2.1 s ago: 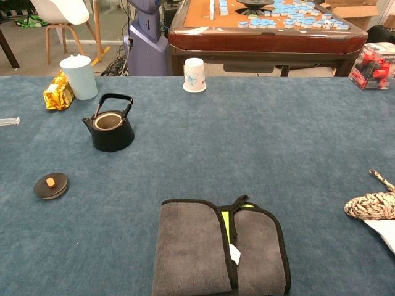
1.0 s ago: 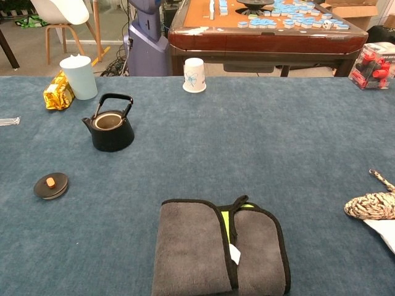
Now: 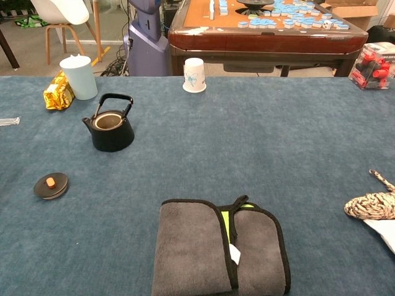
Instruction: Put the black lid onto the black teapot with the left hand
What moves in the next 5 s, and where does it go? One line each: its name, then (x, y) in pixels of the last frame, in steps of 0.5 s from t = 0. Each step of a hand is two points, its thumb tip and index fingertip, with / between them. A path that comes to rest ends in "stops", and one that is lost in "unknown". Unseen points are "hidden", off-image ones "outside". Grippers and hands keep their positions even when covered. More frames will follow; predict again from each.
left robot hand: outside (0, 200)/(18, 162) (0, 201)/(31, 163) (12, 198)/(54, 163) (30, 193)/(69, 162) (38, 195)/(75, 165) (37, 196)/(74, 167) (36, 195)/(73, 166) (33, 197)/(71, 167) (31, 198)/(69, 167) (30, 198)/(68, 168)

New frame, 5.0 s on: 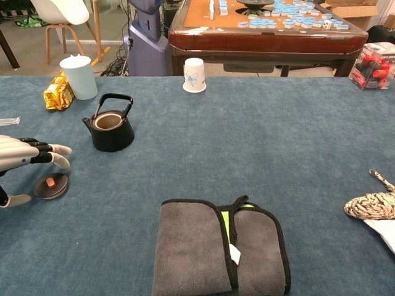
black lid with orange knob: (51, 186) (51, 186) (51, 186) (51, 186) (48, 189) (47, 192) (45, 193) (46, 194) (46, 192) (48, 180) (60, 155)
left robot hand: (30, 198)/(68, 168) (27, 200)/(65, 170) (26, 202)/(65, 171) (28, 203)/(65, 173) (30, 204)/(65, 176) (29, 204)/(63, 178) (29, 206)/(63, 180) (31, 207)/(64, 181) (31, 205)/(64, 178) (32, 193)/(67, 167) (44, 168)/(79, 142)

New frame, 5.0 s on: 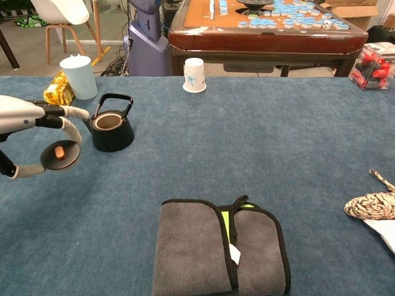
black lid with orange knob: (60, 155) (82, 131) (105, 123) (124, 114) (134, 106) (133, 101) (124, 97) (111, 92) (100, 96) (101, 102) (104, 105)
left robot hand: (44, 168)/(79, 142) (67, 143)/(100, 119) (90, 132)/(121, 112) (110, 122)/(138, 105) (121, 113)/(148, 98) (121, 108)/(147, 93) (111, 103)/(138, 89) (98, 98)/(125, 86) (87, 102)/(114, 89) (88, 109)/(115, 95) (91, 112)/(118, 98)

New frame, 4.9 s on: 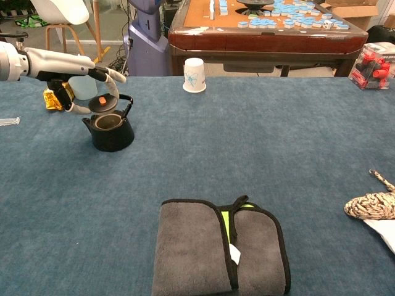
black lid with orange knob: (103, 104) (106, 107) (111, 111) (109, 117) (108, 119) stops
left robot hand: (90, 111)/(117, 97) (94, 115)/(121, 101) (99, 116)/(125, 102) (97, 115)/(124, 101) (88, 117)/(116, 102) (77, 123)/(106, 106) (74, 130)/(103, 114) (78, 138)/(106, 121) (78, 138)/(105, 122) (51, 127)/(83, 108) outside

